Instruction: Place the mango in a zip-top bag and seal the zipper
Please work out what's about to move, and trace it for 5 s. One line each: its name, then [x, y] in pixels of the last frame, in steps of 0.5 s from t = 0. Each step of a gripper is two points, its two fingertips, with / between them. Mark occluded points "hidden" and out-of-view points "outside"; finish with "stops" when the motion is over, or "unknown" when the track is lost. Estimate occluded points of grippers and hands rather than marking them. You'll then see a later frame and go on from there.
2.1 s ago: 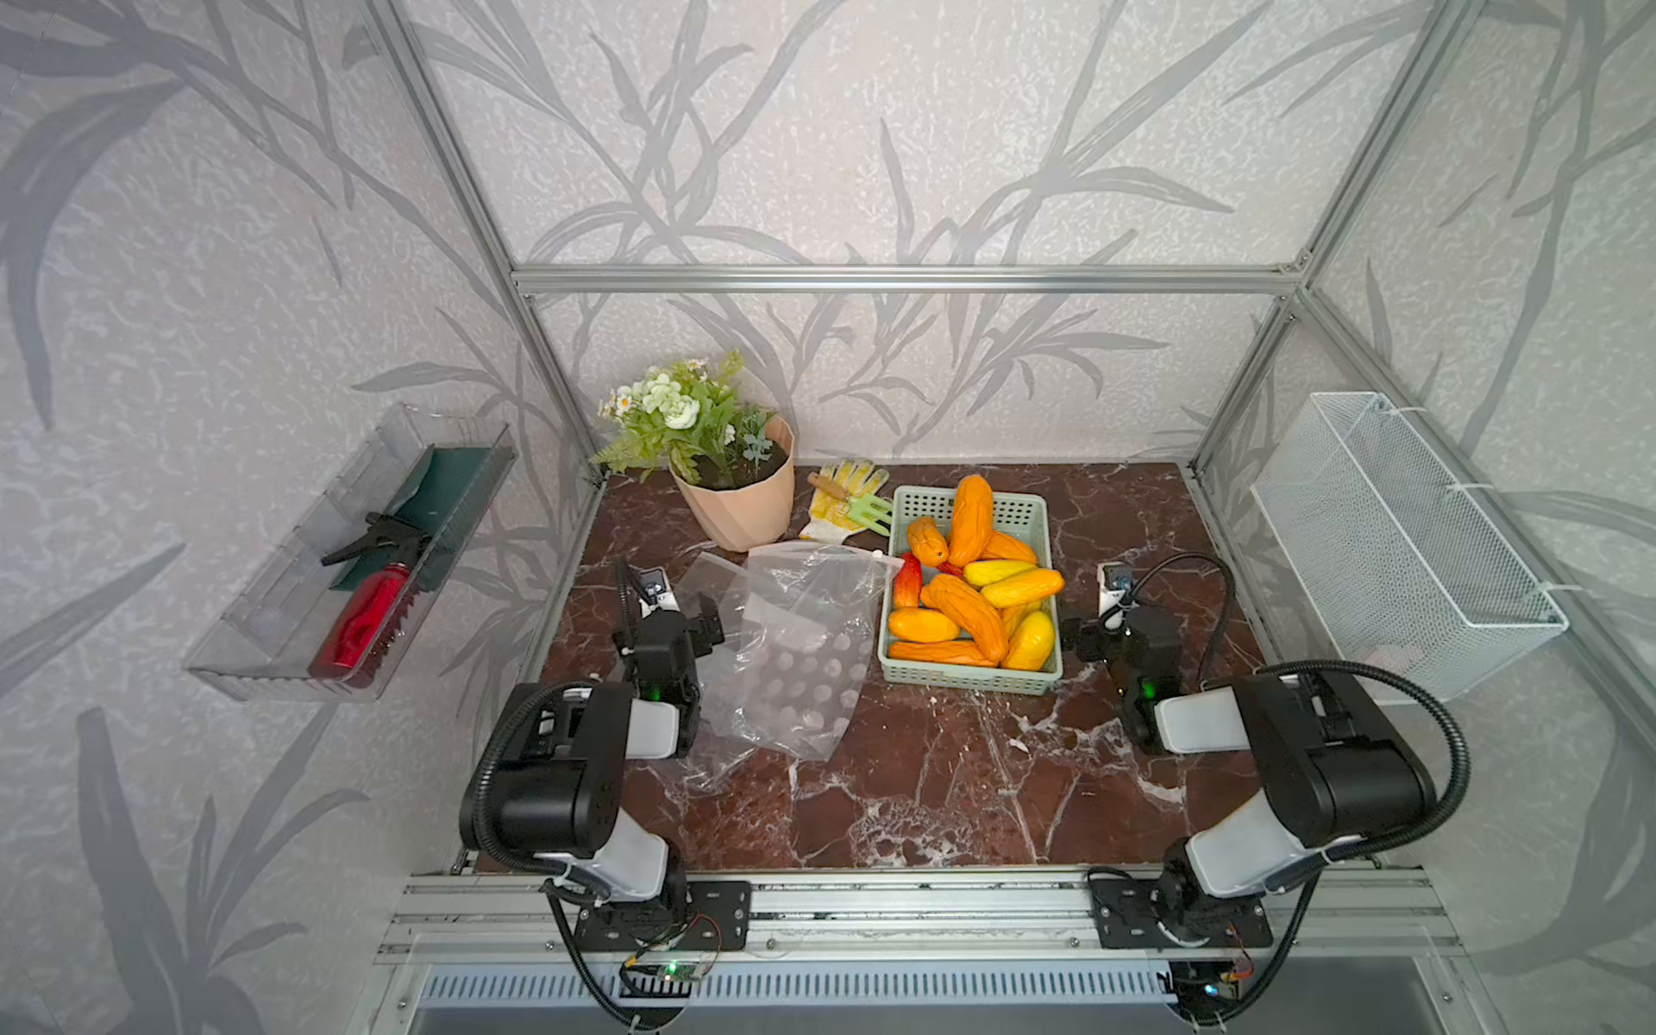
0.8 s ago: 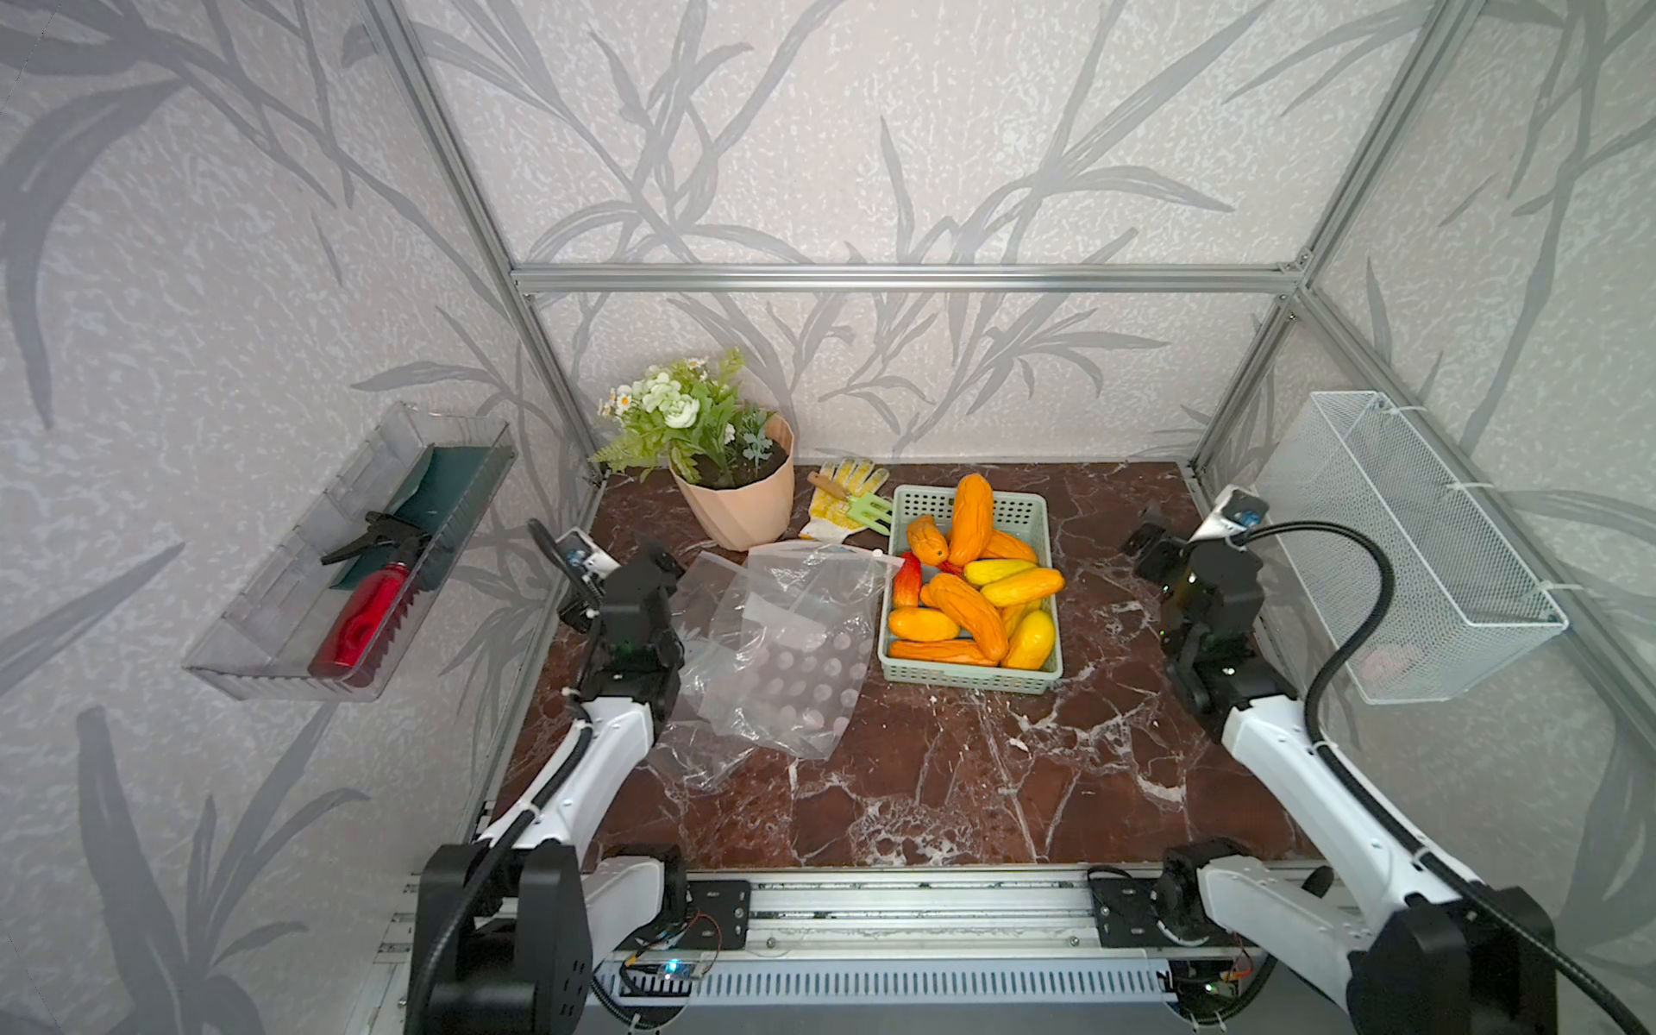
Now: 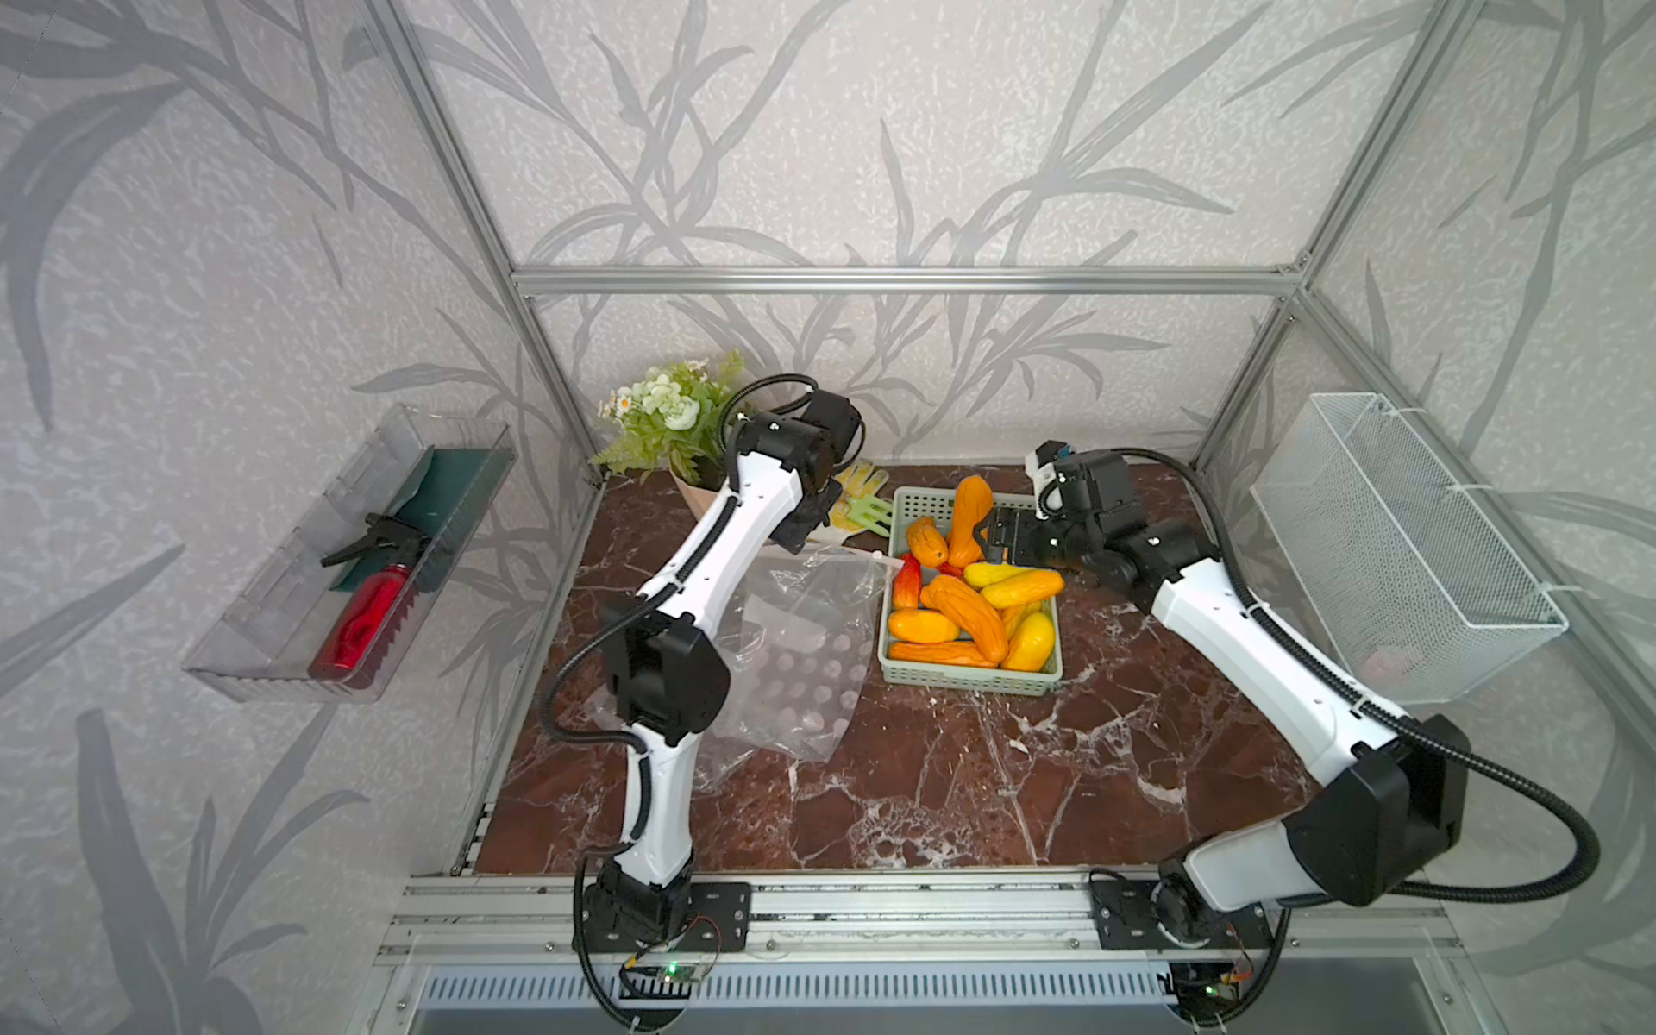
clear zip-top bag with pink zipper: [802, 644] [802, 644] [802, 644] [802, 647] [793, 633] [759, 585] [741, 563] [762, 586] [780, 595] [794, 595] [802, 593]
clear zip-top bag with blue zipper: [730, 668] [730, 668] [730, 668] [730, 668] [728, 666] [717, 666] [705, 669] stops
robot's left gripper: [784, 540]/[808, 506] [803, 566]/[820, 535] [805, 562]/[822, 532] [810, 561]/[816, 553] [799, 530]/[804, 526] [758, 485]/[759, 485] [827, 477]/[828, 477] [821, 531]/[822, 531] [864, 532]/[865, 533] [879, 528]/[880, 528] [881, 528]/[882, 528]
robot's right gripper: [976, 531]/[1028, 536] [956, 531]/[1004, 535] [956, 533]/[1004, 538] [956, 537]/[1000, 544] [948, 539]/[989, 548] [944, 538]/[984, 550] [962, 550]/[1001, 568] [962, 550]/[1000, 568] [937, 539]/[965, 560] [890, 545]/[908, 567] [905, 532]/[925, 554]

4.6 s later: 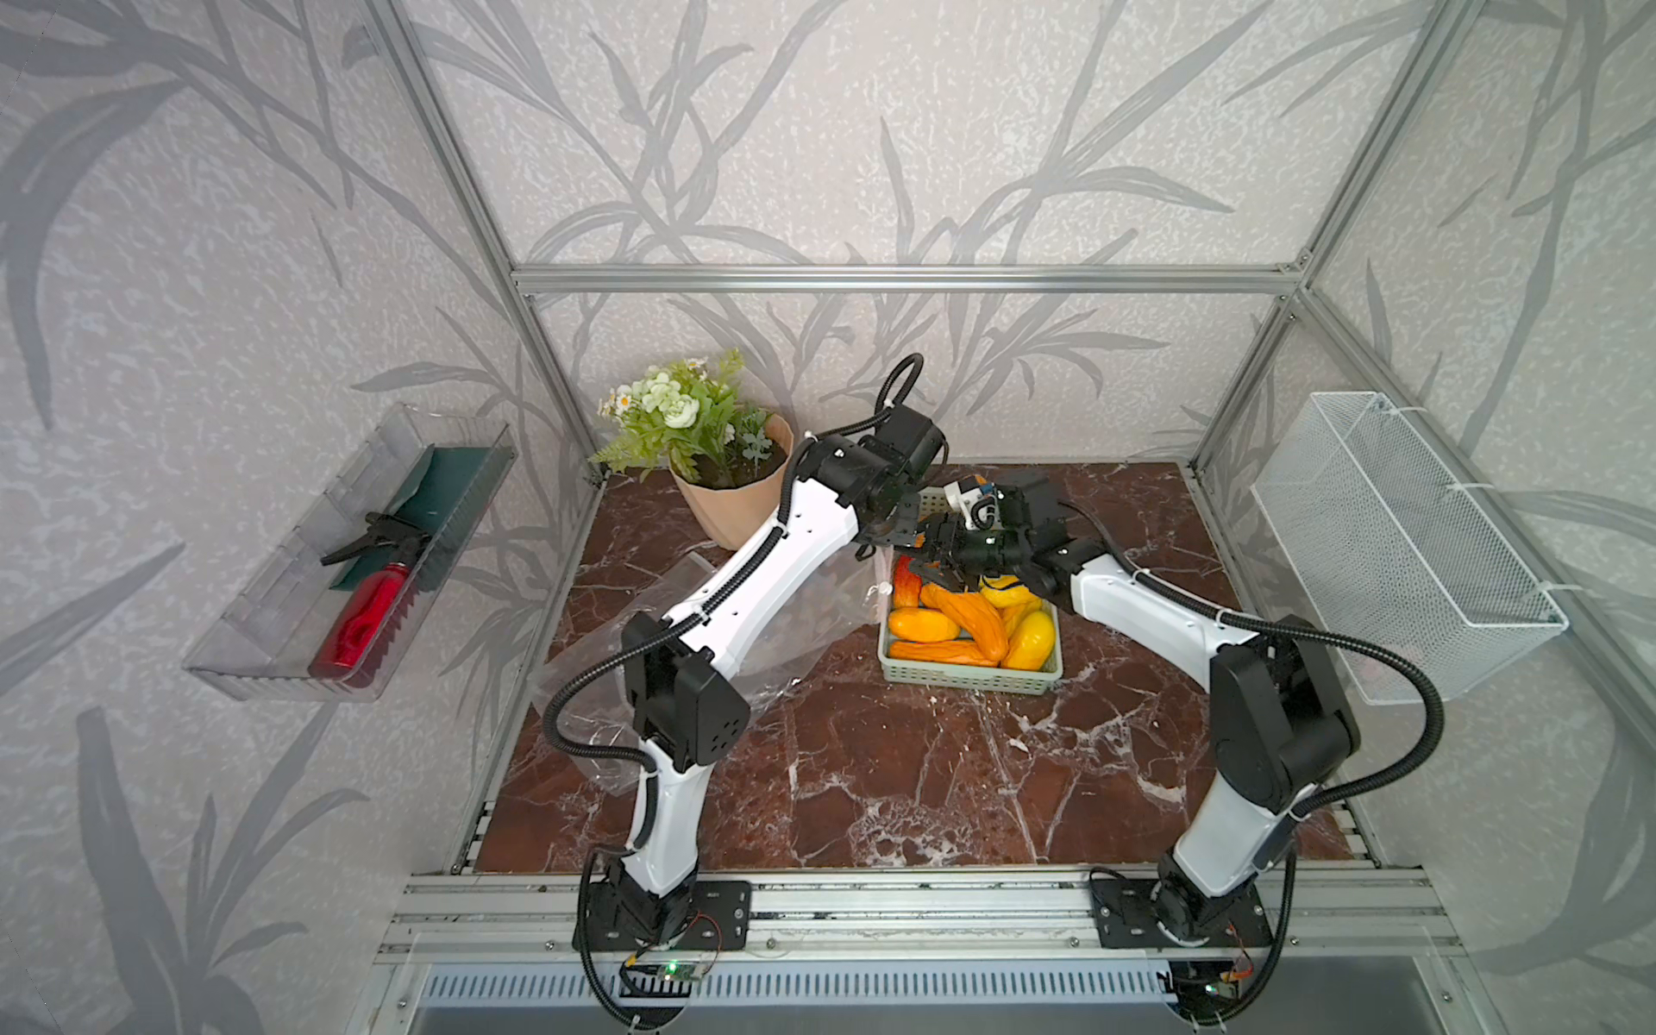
clear zip-top bag with pink zipper: [797, 595] [803, 593] [810, 590] [828, 585] [831, 581] [831, 580] [831, 578] [828, 571] [824, 563] stops
long orange mango: [968, 613] [968, 613] [968, 613] [968, 613] [968, 613] [969, 613] [973, 615] [969, 560] [957, 484] [944, 452] [928, 444]
robot's left gripper: [879, 527]/[880, 527] [882, 527]/[883, 528] [880, 521]/[881, 521] [878, 514]/[879, 515] [894, 519]/[896, 519] [895, 526]/[897, 526] [895, 520]/[896, 520] [890, 520]/[891, 520] [895, 496]/[896, 496] [891, 498]/[893, 498] [890, 483]/[891, 483]
robot's right gripper: [890, 544]/[907, 565] [902, 533]/[923, 555] [908, 559]/[911, 561] [934, 573]/[935, 574] [967, 544]/[1003, 557] [935, 597]/[979, 583] [938, 604]/[970, 591] [975, 536]/[1002, 536] [939, 443]/[954, 456] [948, 408]/[962, 421] [922, 403]/[940, 412]

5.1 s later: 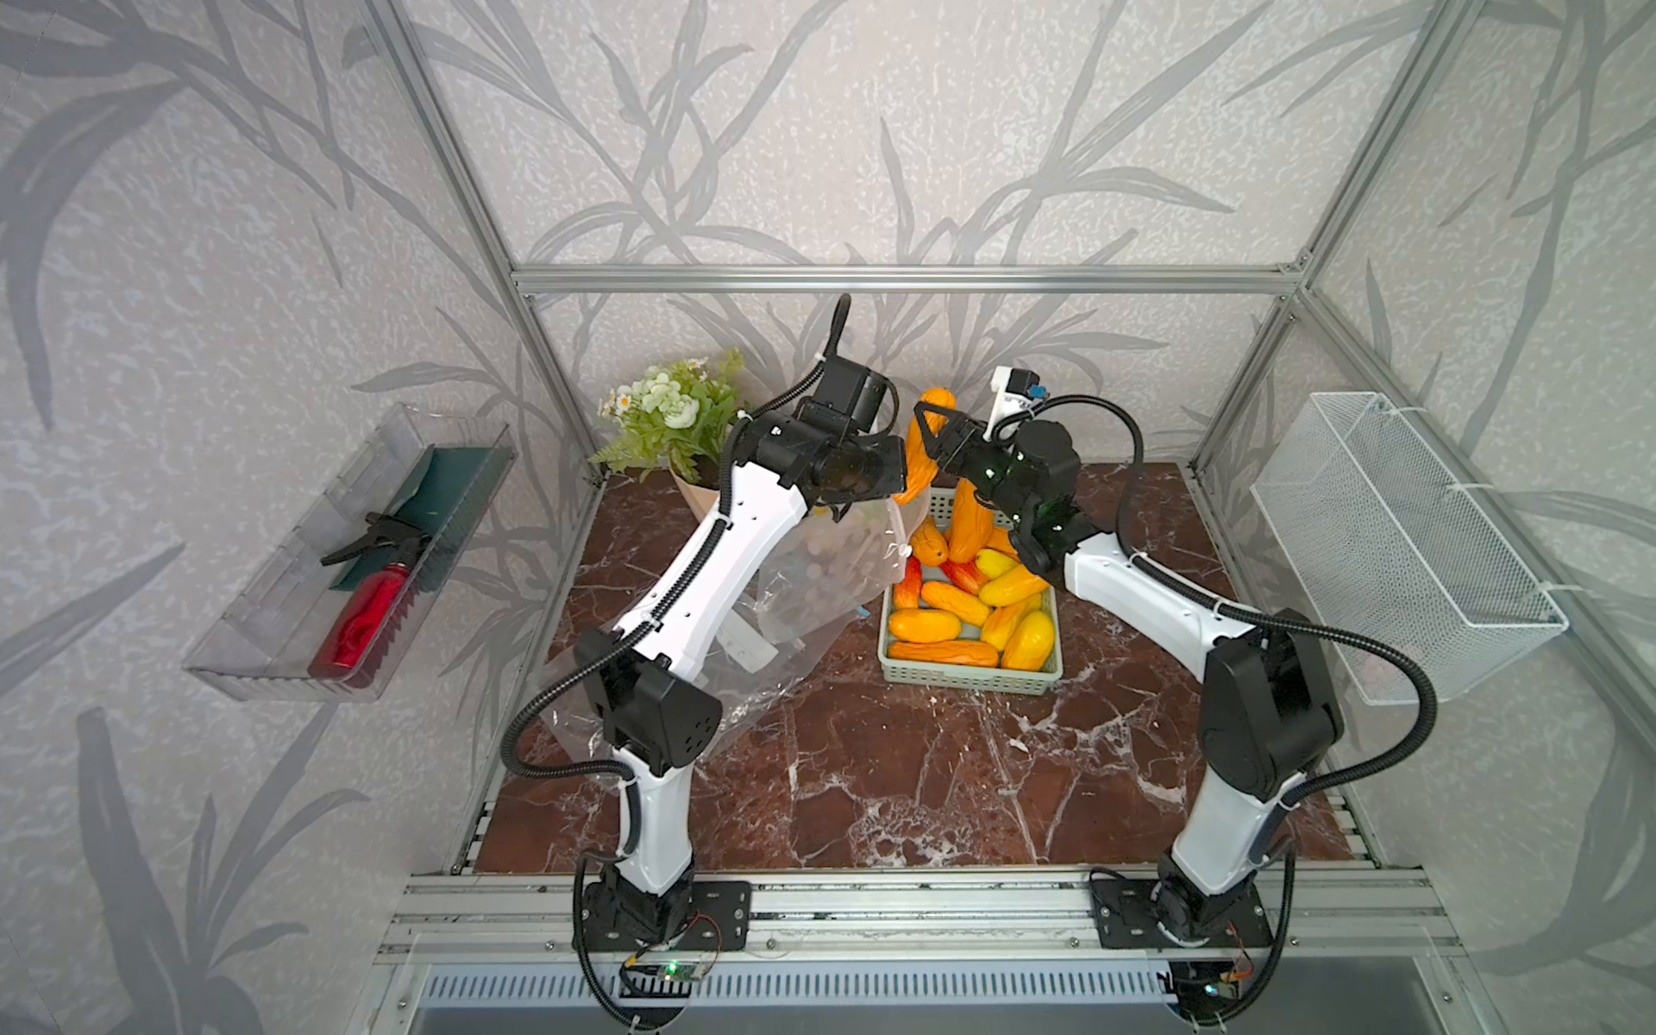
clear zip-top bag with pink zipper: [820, 554] [826, 550] [836, 547] [843, 548] [844, 549] [846, 551] [846, 549] [851, 549] stops
long orange mango: [924, 445] [905, 491] [856, 552] [830, 581] [831, 582] stops
large orange mango: [970, 520] [970, 520] [970, 520] [970, 519] [978, 486] [991, 435] [950, 448] [898, 512] [867, 560] stops
robot's right gripper: [917, 406]/[935, 414] [897, 463]/[916, 467] [968, 442]/[1004, 462] [968, 481]/[1013, 509] [954, 495]/[987, 506] [983, 428]/[1003, 436] [930, 412]/[944, 416] [904, 466]/[934, 467] [1017, 474]/[1056, 498] [1014, 554]/[1045, 589] [1029, 563]/[1049, 590]

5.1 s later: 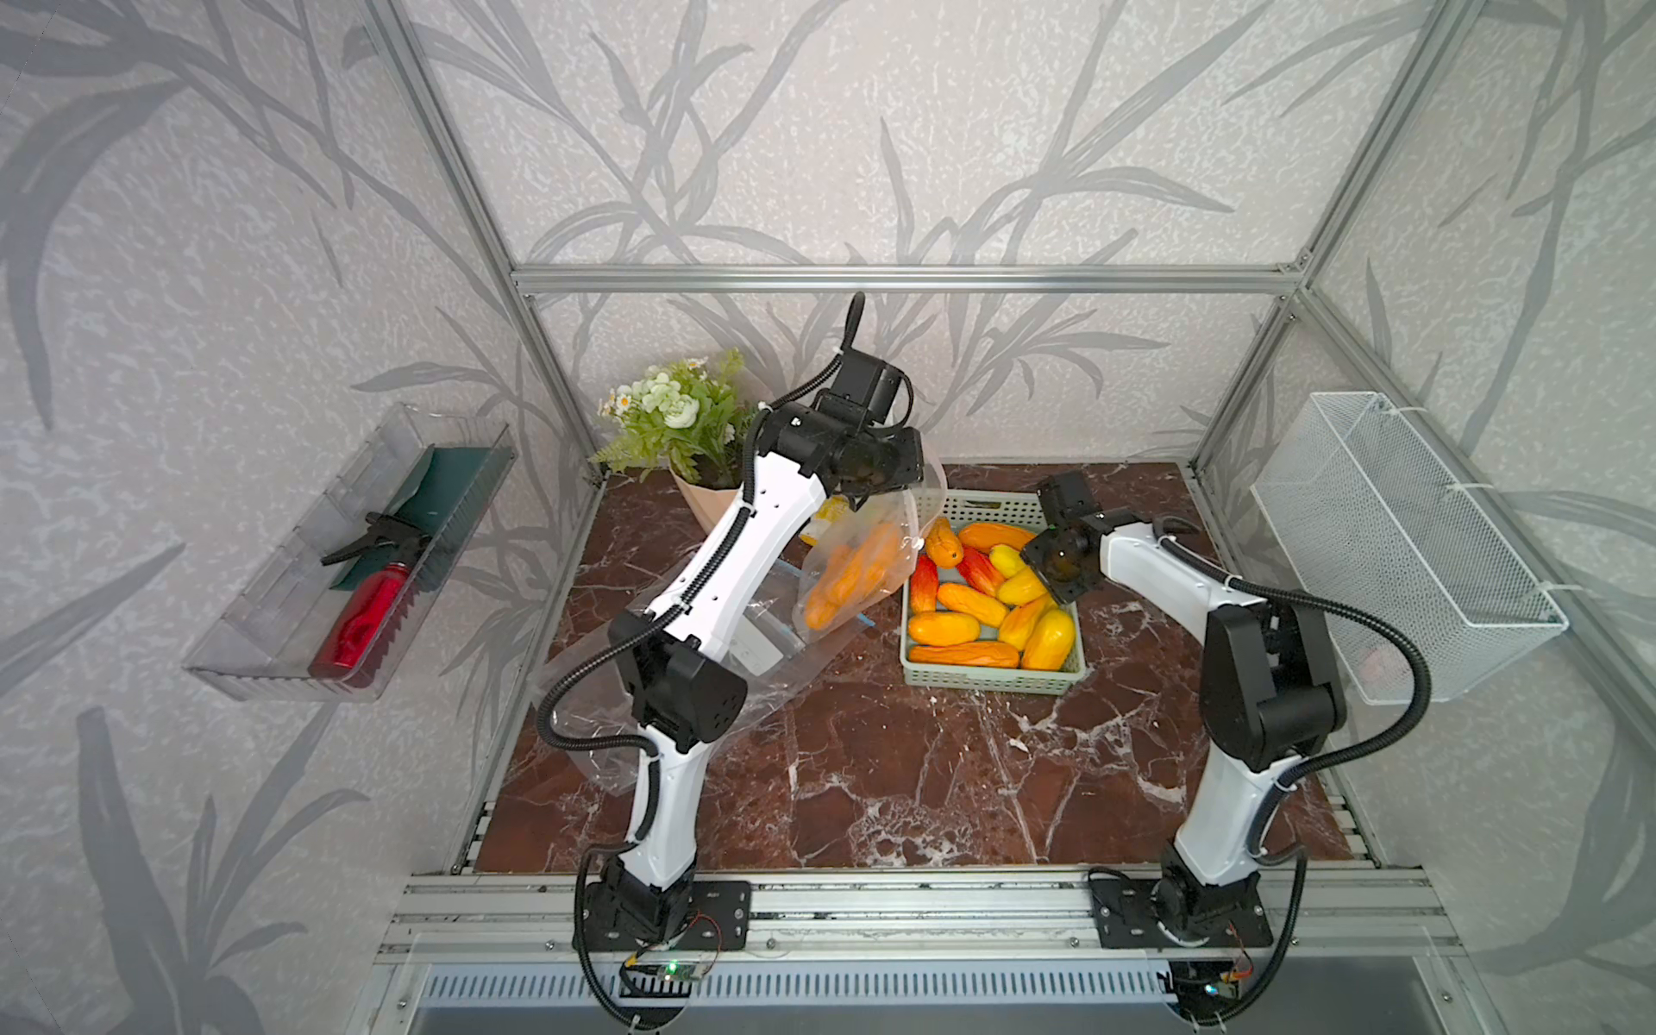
pale green fruit basket: [991, 590] [1009, 592] [1026, 595] [1030, 595] [1030, 595] [1025, 592] [1017, 584] stops
golden yellow mango: [1035, 582] [997, 517] [960, 453] [917, 512] [898, 549] [895, 554] [897, 555] [898, 556] stops
small orange mango: [942, 543] [958, 545] [975, 546] [978, 546] [978, 546] [976, 539] [982, 531] [998, 492] [985, 492] [964, 520] [923, 554]
bright yellow mango: [1014, 564] [1033, 566] [1052, 569] stops
robot's left gripper: [913, 473]/[914, 473] [918, 476]/[919, 476] [916, 476]/[917, 476] [914, 475]/[915, 475] [917, 474]/[918, 474] [919, 474]/[920, 474] [920, 475]/[921, 475] [922, 477]/[923, 477] [927, 483]/[928, 482] [938, 491]/[939, 490] [945, 496]/[946, 496]
robot's right gripper: [1038, 562]/[1057, 588] [1068, 535]/[1090, 553] [945, 419]/[969, 426] [916, 469]/[953, 478] [1013, 484]/[1054, 515] [975, 561]/[1009, 585] [979, 547]/[1001, 564] [996, 525]/[1012, 538] [1003, 495]/[1017, 504] [986, 530]/[999, 541] [934, 529]/[968, 549]

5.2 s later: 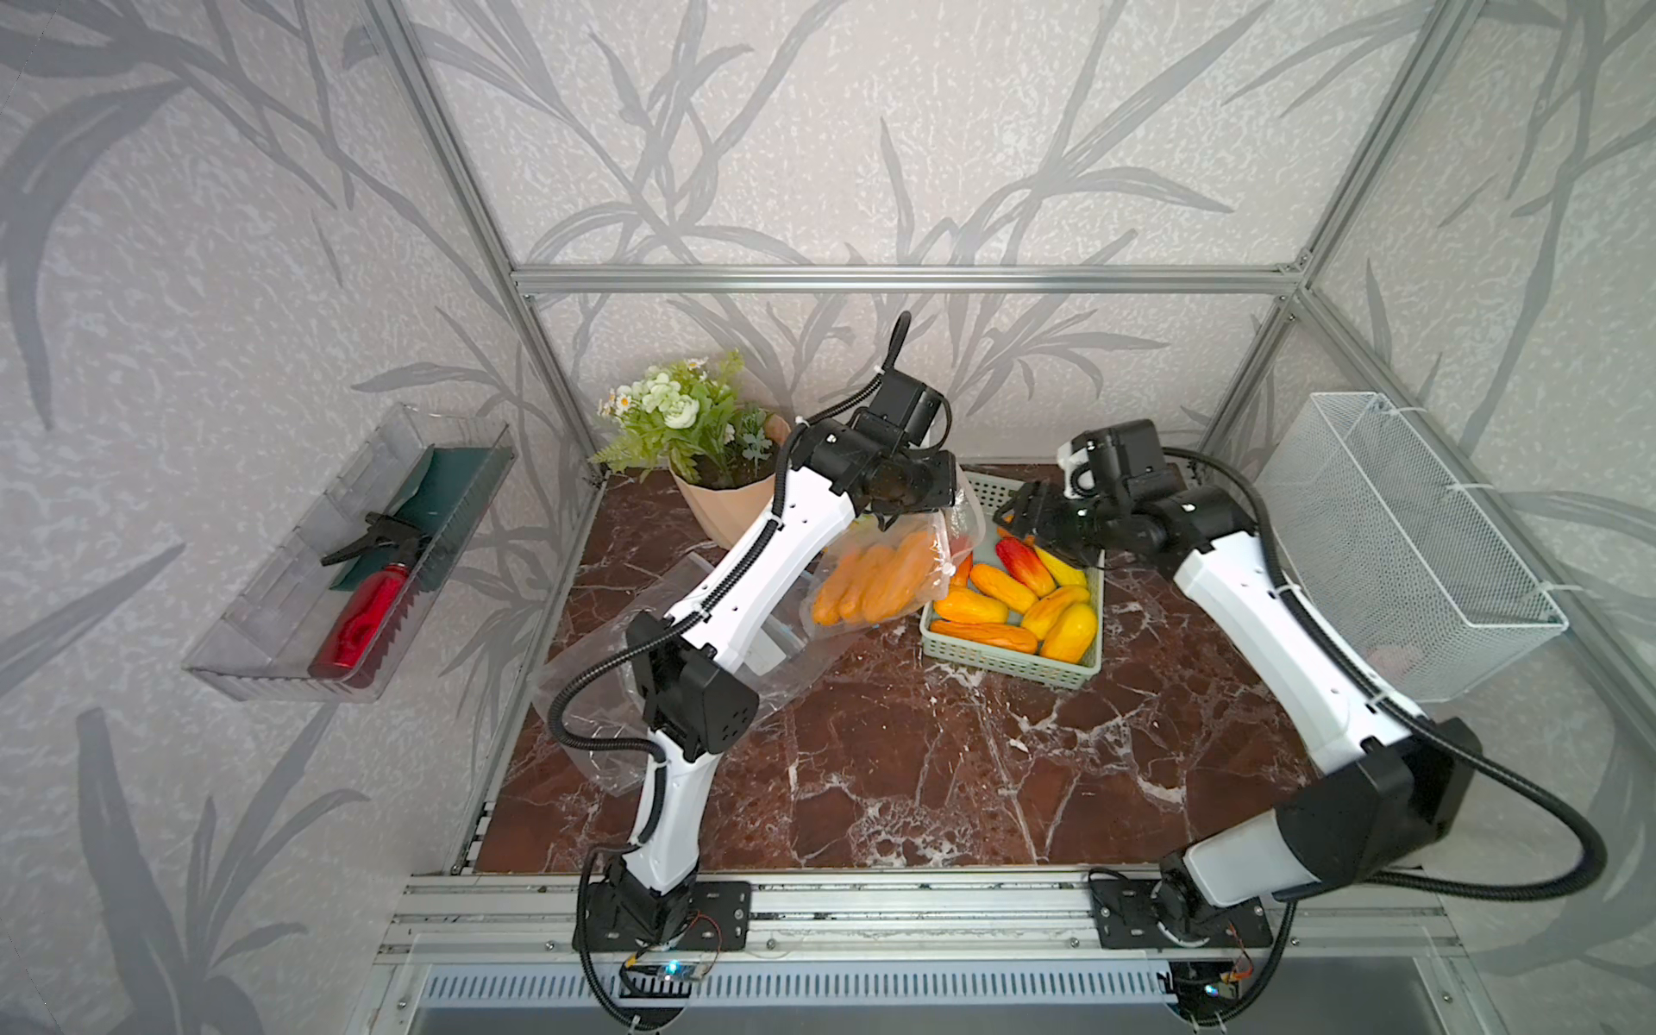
small orange mango: [898, 572] [895, 572] [895, 572] [895, 572] [894, 573] [887, 577] [887, 577] [887, 577] [887, 577] [880, 556] [863, 564]
bright yellow mango: [1058, 561] [1058, 561] [1059, 563] [1053, 544] [1004, 484] [934, 556] [935, 556] [937, 556] [937, 556] [915, 548] [889, 566]
robot's left gripper: [944, 494]/[945, 494] [943, 491]/[944, 491] [944, 492]/[945, 492] [944, 492]/[945, 492] [944, 491]/[945, 491] [943, 491]/[944, 491] [945, 491]/[947, 491] [946, 491]/[948, 490] [944, 488]/[945, 488] [897, 445]/[898, 444] [817, 489]/[841, 457]
robot's right gripper: [995, 517]/[1032, 538] [1028, 537]/[1079, 538] [1034, 545]/[1072, 542] [1050, 541]/[1068, 539] [994, 455]/[1009, 462] [948, 517]/[980, 542] [950, 571]/[975, 583] [923, 591]/[943, 600] [924, 590]/[926, 591] [928, 510]/[930, 510] [908, 596]/[909, 594]

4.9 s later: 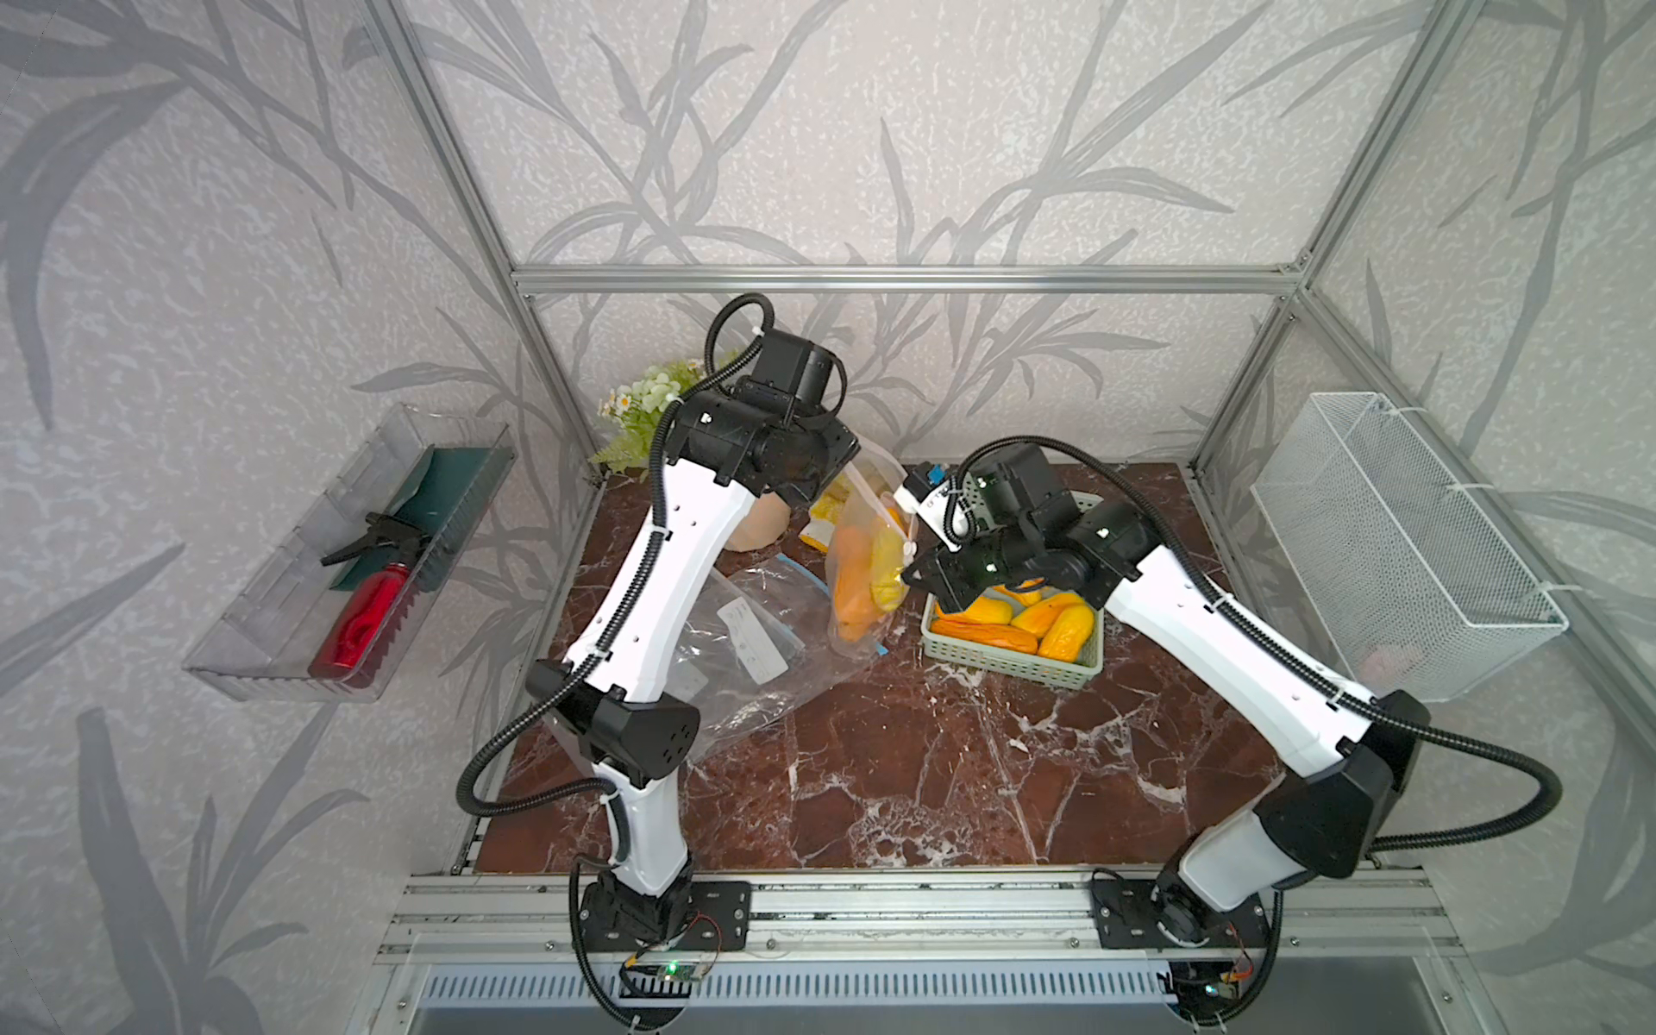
clear zip-top bag with pink zipper: [872, 549] [885, 559] [893, 587] [931, 634] [943, 643] [952, 645] [963, 650] [974, 652] [967, 649] stops
long orange mango: [851, 595] [851, 608] [864, 639] [911, 701] [928, 704] [950, 709] [966, 710] [977, 714] [971, 711] [964, 709] [956, 709]
large orange mango: [851, 585] [856, 593] [862, 621] [916, 696] [933, 699] [955, 704] [971, 705] [982, 708] [976, 706] [967, 704] [959, 704]
golden yellow mango: [882, 577] [885, 590] [900, 600] [926, 634] [931, 636] [943, 639] [953, 640] [964, 644] [958, 641] stops
small orange mango: [859, 561] [880, 572] [908, 580] [926, 626] [931, 628] [941, 631] [951, 632] [964, 636] [956, 634] stops
bright yellow mango: [887, 561] [893, 582] [890, 603] [937, 665] [949, 664] [965, 667] [975, 667] [985, 672] [979, 667] [972, 665] [964, 665]
robot's left gripper: [825, 477]/[848, 450] [857, 539]/[883, 501] [892, 531]/[930, 493] [908, 538]/[938, 491] [957, 576]/[982, 523] [992, 587]/[1014, 530] [1011, 590]/[1025, 554] [1016, 575]/[1018, 570] [1009, 568]/[1010, 566] stops
robot's right gripper: [905, 577]/[906, 576] [915, 582]/[916, 581] [937, 560]/[938, 559] [1000, 591]/[1001, 590] [1019, 568]/[1021, 566] [1024, 584]/[1026, 582] [1026, 574]/[1027, 572] [1033, 582]/[1034, 580] [1031, 621]/[1059, 563] [1011, 589]/[1023, 561] [1018, 581]/[1019, 578]

